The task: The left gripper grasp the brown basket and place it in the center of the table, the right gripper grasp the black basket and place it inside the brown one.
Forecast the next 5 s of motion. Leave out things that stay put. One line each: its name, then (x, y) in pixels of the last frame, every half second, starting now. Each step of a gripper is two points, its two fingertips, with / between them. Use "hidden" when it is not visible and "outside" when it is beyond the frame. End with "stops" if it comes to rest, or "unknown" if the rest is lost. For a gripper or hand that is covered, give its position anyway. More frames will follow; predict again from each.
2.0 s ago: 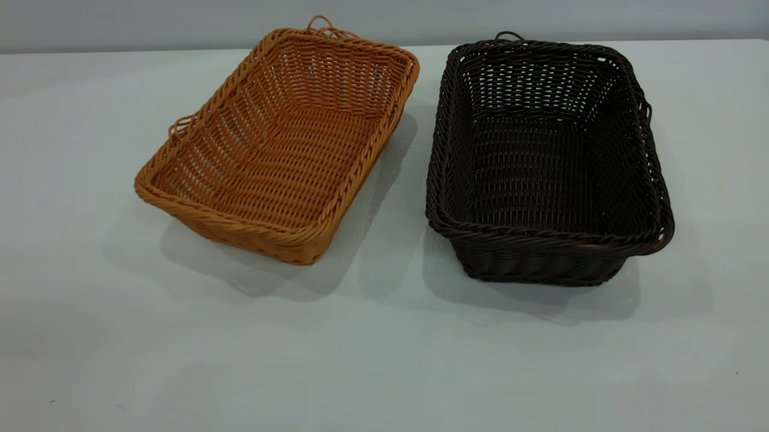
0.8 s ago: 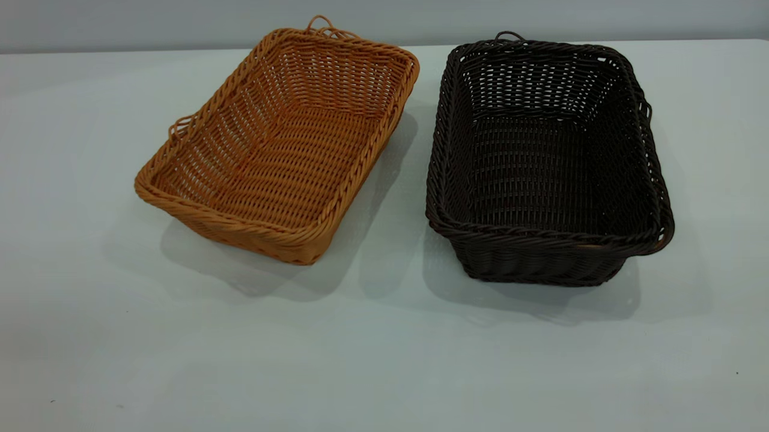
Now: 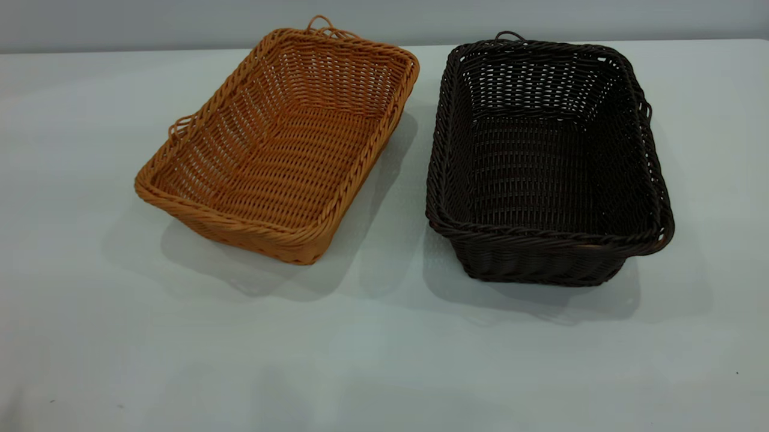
brown wicker basket: (281, 146) (281, 146) (281, 146) (281, 136) (279, 99) (277, 62) (275, 43) (274, 43) (273, 48) (274, 95) (357, 205)
black wicker basket: (547, 162) (547, 162) (547, 162) (547, 162) (547, 162) (547, 162) (547, 162) (546, 155) (514, 143) (644, 33) (663, 26)
robot's left gripper: outside outside (91, 21)/(143, 32) (163, 89)/(207, 100) (221, 131)/(246, 138) (232, 51)/(237, 53) outside outside outside (246, 19)/(249, 22) (378, 126)/(377, 132)
robot's right gripper: outside outside outside outside outside (730, 66)/outside (576, 160)/(623, 216) (542, 217)/(582, 264) (592, 215)/(605, 229) outside outside

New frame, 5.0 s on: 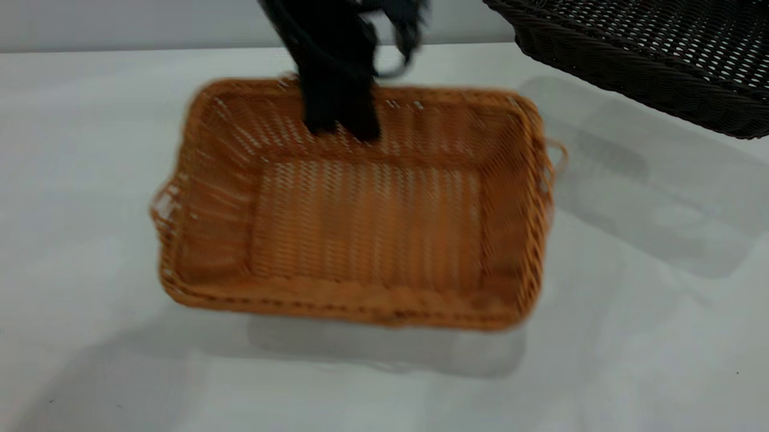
brown wicker basket: (357, 205) (396, 221) (401, 210) stops
black wicker basket: (663, 26) (663, 24) (657, 28) (490, 77) (407, 132) (402, 162) (406, 172) (405, 177) stops
robot's left gripper: (378, 126)/(377, 132) (414, 135)/(413, 154) (362, 8)/(380, 38) outside outside outside outside outside outside stops
robot's right gripper: outside outside outside (658, 40)/(664, 47) (563, 102)/(570, 107) (558, 132)/(570, 138) (560, 19)/(611, 46) outside stops

